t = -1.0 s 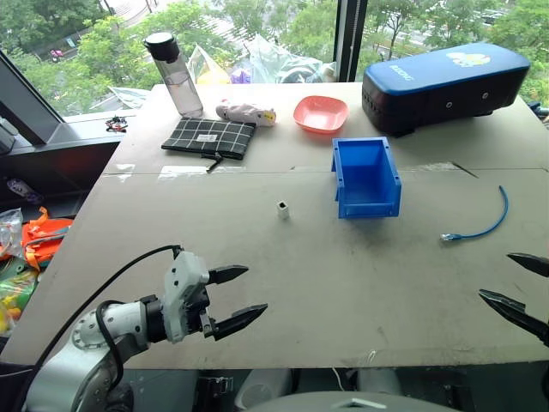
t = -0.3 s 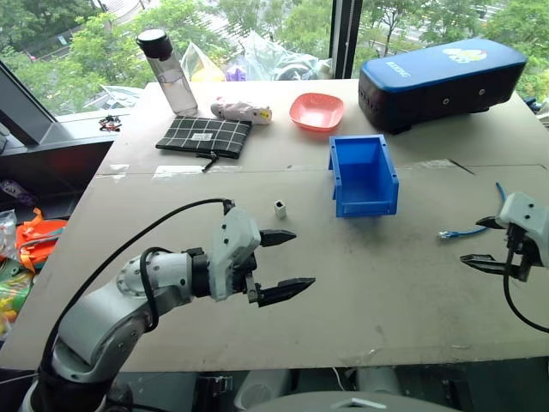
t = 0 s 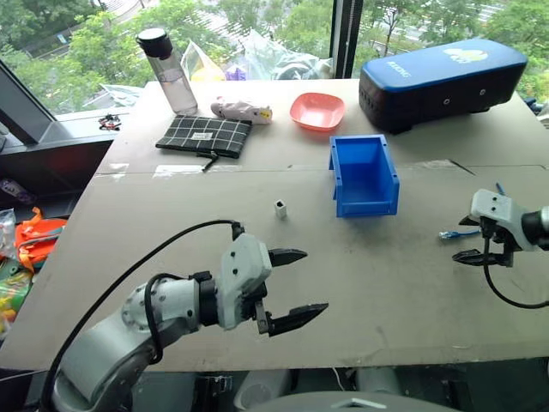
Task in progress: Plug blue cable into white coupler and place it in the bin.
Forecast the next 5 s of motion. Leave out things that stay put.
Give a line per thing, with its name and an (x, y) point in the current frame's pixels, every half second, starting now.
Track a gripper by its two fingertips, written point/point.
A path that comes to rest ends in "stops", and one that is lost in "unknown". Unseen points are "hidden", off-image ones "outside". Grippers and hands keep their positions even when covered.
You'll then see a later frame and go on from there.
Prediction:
blue network cable: (483, 220) (479, 219) (417, 238) (383, 242) (383, 242) (388, 240) (396, 226) (403, 211) (414, 209) (423, 209) (424, 203)
left gripper: (308, 254)/(329, 305) (308, 264)/(332, 318) (283, 245)/(300, 288) (287, 237)/(304, 276) (327, 233)/(338, 270) (341, 251)/(343, 257) (348, 243)/(349, 247) (355, 234)/(356, 237) (293, 206)/(309, 221) (266, 196)/(285, 211) (292, 211)/(298, 218)
right gripper: (458, 223)/(452, 257) (441, 232)/(441, 236) (377, 249)/(377, 256) (348, 245)/(347, 281) (403, 257)/(384, 298) (425, 276)/(397, 315) (396, 249)/(380, 272) (368, 222)/(362, 229) (371, 219)/(368, 223) stops

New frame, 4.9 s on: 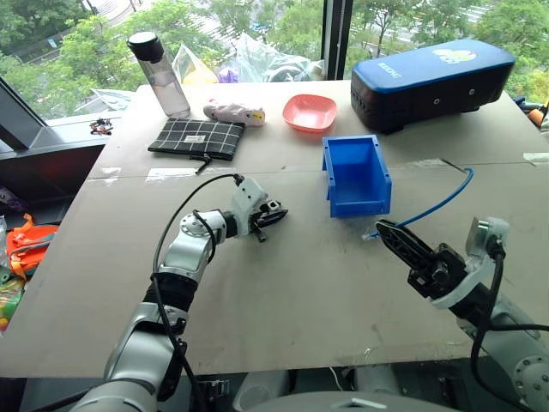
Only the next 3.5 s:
blue network cable: (426, 209) (413, 181) (357, 188) (345, 190) (333, 192) (345, 179) (366, 147) (367, 145)
white coupler: (274, 209) (323, 237) (334, 251) (330, 255) (327, 258) (333, 241) (349, 195) (351, 194)
left gripper: (281, 204)/(288, 210) (336, 237)/(339, 248) (345, 254)/(347, 266) (342, 256)/(344, 269) (339, 257)/(342, 271) (321, 232)/(331, 258) (290, 205)/(308, 224) (248, 249)/(264, 271)
right gripper: (379, 221)/(376, 224) (359, 217)/(353, 225) (333, 232)/(330, 240) (326, 237)/(325, 244) (320, 242)/(320, 248) (331, 222)/(330, 227) (348, 167)/(347, 171) (448, 229)/(429, 258)

